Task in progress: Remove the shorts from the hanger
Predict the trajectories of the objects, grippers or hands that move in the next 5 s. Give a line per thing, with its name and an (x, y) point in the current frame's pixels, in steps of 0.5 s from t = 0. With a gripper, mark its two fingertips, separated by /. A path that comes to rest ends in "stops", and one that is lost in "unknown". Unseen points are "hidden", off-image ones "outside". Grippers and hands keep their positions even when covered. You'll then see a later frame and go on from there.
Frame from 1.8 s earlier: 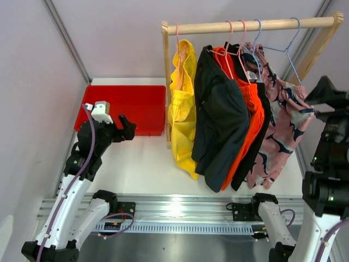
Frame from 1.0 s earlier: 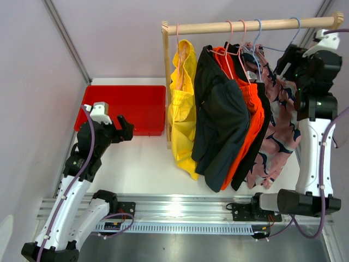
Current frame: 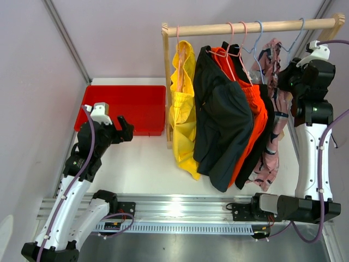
pink patterned shorts: (270, 115) (275, 107) (287, 109) (305, 117) (305, 125) (300, 126) (294, 130) (282, 145) (276, 140) (267, 148) (256, 163)
blue wire hanger: (287, 61) (299, 51) (314, 59) (332, 81) (337, 100) (330, 105) (324, 109) (318, 116) (311, 121) (303, 121) (298, 107)
robot's left gripper: (114, 127)/(133, 126) (115, 127)/(135, 126) (141, 111)/(160, 121) (215, 155)/(225, 181) (275, 165)/(287, 198) (282, 162)/(296, 192) (285, 168)/(285, 168) (257, 221)/(257, 221) (272, 205)/(272, 205) (263, 136)/(263, 136) (246, 177)/(246, 177)
robot's right gripper: (281, 74)/(281, 74) (285, 70)/(285, 70) (315, 75)/(315, 75) (348, 107)/(348, 107) (324, 111)/(324, 111) (319, 110)/(319, 110) (315, 111)/(315, 111) (309, 120)/(309, 121) (302, 122)/(302, 122) (291, 124)/(291, 125) (294, 107)/(294, 107)

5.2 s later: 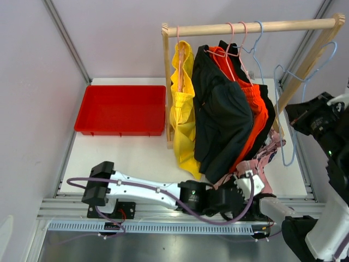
pink patterned shorts: (254, 166) (246, 174) (228, 187) (198, 193) (158, 168) (118, 134) (124, 128) (101, 93) (92, 97) (117, 96) (129, 108)
black shorts: (252, 114) (250, 114) (246, 112) (243, 110) (246, 114) (250, 118) stops
orange shorts: (242, 110) (241, 112) (238, 111) (236, 109) (239, 112) (240, 115) (240, 116) (238, 117) (237, 117) (237, 117) (240, 116)
blue wire hanger: (297, 100) (293, 75) (293, 64) (295, 63) (296, 63) (296, 63) (294, 64) (291, 64) (297, 65) (296, 63) (297, 61)
robot's left gripper: (242, 188)/(242, 188) (231, 208)/(231, 208) (199, 216)/(199, 216) (187, 179)/(187, 179) (161, 118)/(161, 118) (73, 63)/(73, 63) (124, 73)/(124, 73) (38, 17)/(38, 17) (74, 19)/(74, 19) (95, 28)/(95, 28) (104, 90)/(123, 85)
robot's right gripper: (289, 106)/(289, 106) (286, 80)/(286, 80) (281, 68)/(281, 68) (276, 77)/(295, 88) (276, 93)/(297, 105) (271, 104)/(292, 114) (266, 108)/(286, 118) (257, 110)/(277, 117) (255, 113)/(275, 120) (254, 116)/(273, 124) (267, 108)/(288, 117)

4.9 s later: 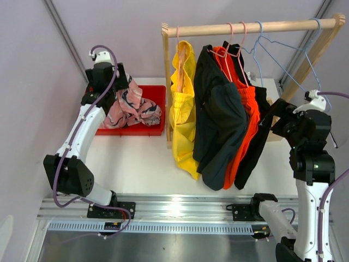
black shorts: (251, 118) (253, 117) (254, 117) (248, 113) (255, 121) (262, 131) (262, 139) (264, 134) (267, 131) (269, 136) (270, 141)
orange shorts: (239, 116) (242, 115) (243, 115) (235, 115) (238, 118) (243, 122) (249, 126) stops
dark grey-green shorts: (219, 119) (222, 119) (222, 119) (216, 118) (218, 120) (222, 122) (225, 124) stops
yellow shorts: (184, 110) (184, 110) (184, 110) (184, 110) (187, 109) (190, 104) (192, 95) (193, 97) stops
blue wire hanger: (299, 61) (294, 60) (294, 60) (300, 61) (310, 73) (315, 90) (311, 112) (313, 108) (315, 108) (317, 107) (318, 107)
blue wire hanger: (254, 62) (254, 62) (254, 62) (259, 59) (273, 69) (282, 80) (282, 90) (287, 85) (295, 87) (300, 99) (301, 107)
pink wire hanger: (238, 65) (239, 64) (239, 64) (236, 64) (239, 69) (246, 73) (255, 76) stops
wooden clothes rack: (249, 80) (249, 80) (249, 80) (249, 80) (253, 84) (258, 90) (265, 97) stops
robot's left gripper: (101, 84)/(121, 79) (102, 99)/(123, 95) (104, 108)/(125, 105) (106, 108)/(126, 105) (145, 103)/(166, 111) (215, 126)/(232, 148) (250, 139)/(265, 165) (251, 149)/(265, 174) (253, 154)/(267, 179) (258, 158)/(271, 184) (272, 172)/(282, 194)
robot's right gripper: (261, 112)/(281, 120) (273, 85)/(295, 94) (253, 69)/(270, 77) (253, 67)/(253, 67) (267, 70)/(267, 70) (280, 87)/(280, 87) (273, 93)/(273, 93) (280, 88)/(280, 88) (286, 86)/(286, 86) (289, 100)/(289, 100) (285, 108)/(285, 108)

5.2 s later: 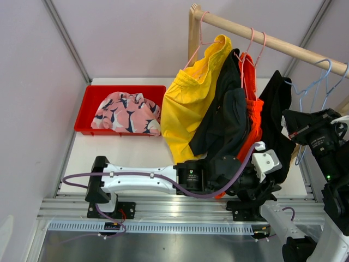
black shorts: (270, 142) (270, 148) (263, 161) (256, 165) (254, 163) (247, 174) (240, 186) (213, 181) (155, 134) (109, 75) (119, 101)
orange shorts: (247, 124) (247, 124) (246, 124) (246, 124) (246, 124) (244, 124) (242, 123) (242, 116) (232, 122) (229, 124) (236, 126)
dark grey-green shorts: (224, 124) (224, 124) (224, 124) (224, 124) (223, 124) (222, 124) (221, 124) (221, 118) (219, 115) (214, 123) (219, 123)
blue wire hanger: (319, 108) (318, 108) (318, 108) (317, 109) (318, 109) (316, 109) (314, 109) (315, 109) (317, 106) (321, 98) (324, 103)
blue wire hanger: (301, 109) (297, 111) (292, 114) (293, 124) (298, 125) (297, 111) (297, 96) (293, 100) (293, 97) (290, 94) (293, 96)
robot's left gripper: (275, 176)/(281, 188) (277, 190)/(277, 190) (260, 229)/(260, 229) (263, 219)/(263, 219) (265, 148)/(265, 148) (246, 185)/(246, 185) (218, 219)/(218, 219) (195, 167)/(195, 167) (131, 82)/(131, 82) (90, 22)/(90, 22) (107, 65)/(108, 65)
robot's right gripper: (287, 110)/(287, 110) (286, 110)/(286, 110) (284, 110)/(284, 110) (286, 114)/(286, 114) (290, 130)/(290, 130) (297, 114)/(297, 114) (293, 86)/(293, 86) (285, 96)/(285, 96) (272, 106)/(294, 116) (264, 116)/(285, 125) (283, 108)/(307, 117)

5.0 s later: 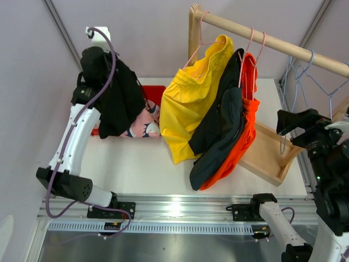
black shorts: (119, 99) (123, 112) stops
orange shorts: (236, 126) (236, 126) (236, 126) (239, 125) (246, 120) (263, 126) (262, 130) (264, 130) (262, 132) (259, 143) (255, 145)
blue wire hanger: (293, 96) (287, 96) (285, 98) (289, 98) (292, 96) (297, 96) (295, 96) (294, 96) (294, 96) (292, 96) (291, 96)
pink wire hanger: (252, 76) (252, 76) (252, 76) (252, 76) (262, 75) (290, 86) (285, 92) (287, 95) (285, 99) (283, 104) (285, 111)
robot's left gripper: (105, 56)/(105, 56) (103, 85)/(124, 82) (100, 104)/(122, 102) (103, 108)/(124, 107) (149, 99)/(170, 109) (216, 127)/(233, 150) (256, 150)/(269, 179) (264, 155)/(278, 181) (270, 159)/(270, 159) (263, 207)/(263, 207) (257, 197)/(257, 198)
robot's right gripper: (281, 110)/(304, 119) (262, 84)/(283, 86) (252, 76)/(260, 78) (247, 83)/(248, 83) (254, 81)/(254, 81) (284, 86)/(284, 86) (277, 95)/(277, 95) (279, 96)/(279, 96) (279, 99)/(279, 99) (276, 101)/(276, 101) (278, 103)/(278, 103)

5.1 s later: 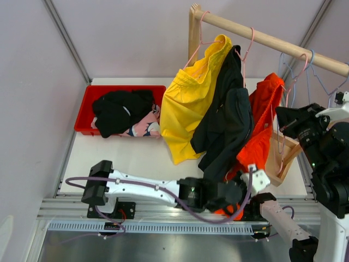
orange shorts: (255, 145) (239, 165) (234, 160) (213, 162) (157, 114) (109, 108) (114, 102) (121, 117) stops
dark grey-green shorts: (225, 121) (220, 121) (220, 119) (219, 108) (214, 110) (207, 114) stops
blue wire hanger: (325, 103) (321, 105) (325, 106) (323, 104) (322, 104) (325, 104) (323, 104) (321, 106) (315, 104) (311, 99) (311, 98)
blue wire hanger: (291, 96) (292, 96) (291, 96) (292, 96) (298, 95) (296, 90) (294, 92) (286, 96) (279, 96) (280, 93) (283, 94)
pink wire hanger: (286, 112) (279, 127) (284, 97) (269, 90) (269, 92) (266, 89) (267, 90) (264, 89) (262, 91) (264, 87) (268, 86)
robot's left gripper: (257, 183)/(257, 183) (254, 141)/(254, 141) (226, 194)/(226, 194) (201, 137)/(202, 137) (124, 52)/(124, 52) (106, 24)/(106, 24) (105, 40)/(105, 40) (114, 87)/(134, 86) (109, 102)/(130, 102) (113, 109)/(132, 109) (113, 109)/(133, 109)
robot's right gripper: (279, 107)/(279, 107) (274, 128)/(274, 129) (278, 87)/(278, 88) (266, 90)/(266, 90) (259, 101)/(278, 110) (251, 115)/(270, 123) (246, 123)/(264, 128) (255, 97)/(272, 95) (234, 69)/(247, 71) (227, 63)/(237, 67) (224, 62)/(231, 64)

